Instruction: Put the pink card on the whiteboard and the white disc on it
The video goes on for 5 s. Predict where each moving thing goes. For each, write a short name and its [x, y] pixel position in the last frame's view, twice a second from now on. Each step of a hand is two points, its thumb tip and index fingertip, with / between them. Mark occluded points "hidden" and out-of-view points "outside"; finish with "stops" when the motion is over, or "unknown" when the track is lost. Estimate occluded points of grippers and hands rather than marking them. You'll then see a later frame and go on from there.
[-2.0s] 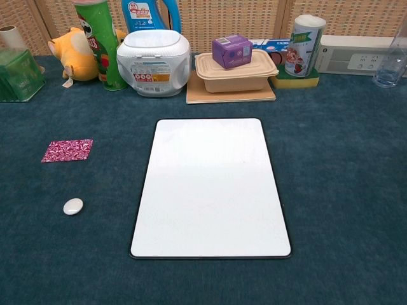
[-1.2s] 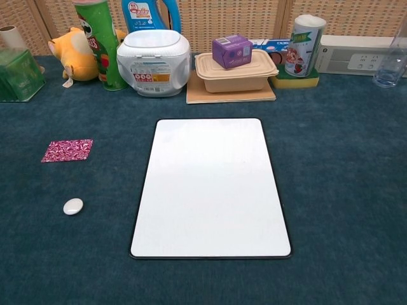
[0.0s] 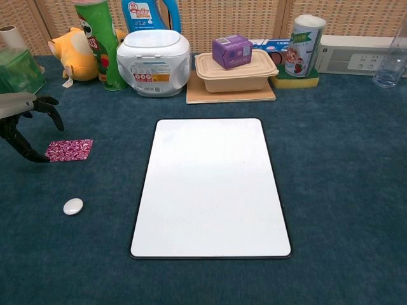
pink patterned card: [67, 151] [67, 151] [67, 151] [68, 150] [70, 143] [100, 132] [166, 123] [200, 149] [199, 154] stops
silver and black robot hand: [48, 159]/[62, 130] [54, 163]/[67, 133] [58, 165]/[70, 137] [58, 162]/[70, 139] [59, 154]/[71, 134] [89, 143]/[99, 122] [156, 134]/[165, 112] [191, 159]/[201, 129] [173, 161]/[197, 97] [110, 153]/[144, 84] [57, 196]/[98, 142]

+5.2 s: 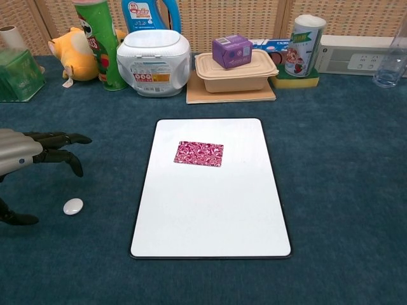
white disc: [73, 207] [73, 207] [73, 207] [71, 207] [71, 208] [75, 199] [109, 161] [160, 140] [183, 143] [191, 147] [195, 148]
silver and black robot hand: [37, 220]/[81, 175] [50, 220]/[82, 187] [61, 218]/[82, 196] [64, 216]/[78, 201] [66, 217]/[80, 201] [71, 208]/[84, 193] [105, 169]/[117, 154] [158, 148]/[167, 134] [182, 151]/[189, 138] [186, 155]/[196, 138] [187, 153]/[208, 114]

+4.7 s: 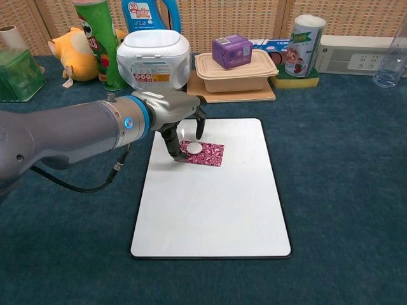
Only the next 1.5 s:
silver and black robot hand: [186, 156]/[198, 138] [188, 150]/[214, 98] outside outside

